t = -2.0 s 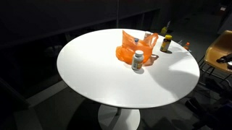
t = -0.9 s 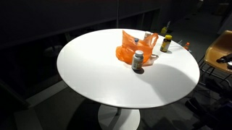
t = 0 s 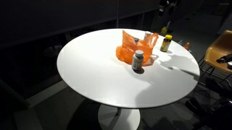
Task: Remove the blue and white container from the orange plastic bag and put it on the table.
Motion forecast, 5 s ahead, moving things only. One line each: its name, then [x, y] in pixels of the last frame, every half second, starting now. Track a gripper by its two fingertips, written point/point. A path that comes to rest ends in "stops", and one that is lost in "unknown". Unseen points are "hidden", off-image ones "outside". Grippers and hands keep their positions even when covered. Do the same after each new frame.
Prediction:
blue and white container: [135, 48] [135, 48] [135, 48] [135, 48] [135, 48] [135, 48] [135, 48] [135, 48] [134, 48] [133, 45] [132, 40]
gripper: [169, 16]/[160, 17] [165, 24]/[158, 25] [165, 24]/[158, 25] [156, 26]/[149, 28] [145, 31]/[139, 35] [139, 35]/[136, 40] [137, 36]/[133, 41] [136, 39]/[133, 43] [136, 41]/[133, 45] [135, 42]/[133, 45] [134, 39]/[132, 41]

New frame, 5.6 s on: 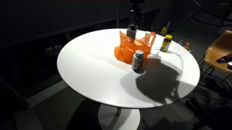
blue and white container: [131, 34] [139, 28] [154, 29] [161, 36] [156, 47] [153, 55] [152, 57] stops
gripper: [135, 28]/[133, 30] [142, 23]/[140, 24] [159, 23]/[158, 24] [168, 32]/[168, 33] [160, 44]/[159, 46] [157, 51]/[156, 53] [156, 53]/[154, 55] [157, 50]/[154, 54] [158, 43]/[154, 47] [164, 29]/[157, 33] [180, 15]/[172, 19]

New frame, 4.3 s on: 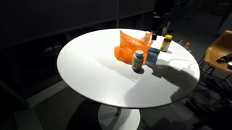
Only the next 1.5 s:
gripper: [160, 36]/[154, 40] [171, 21]/[164, 25] [191, 6]/[184, 9] outside

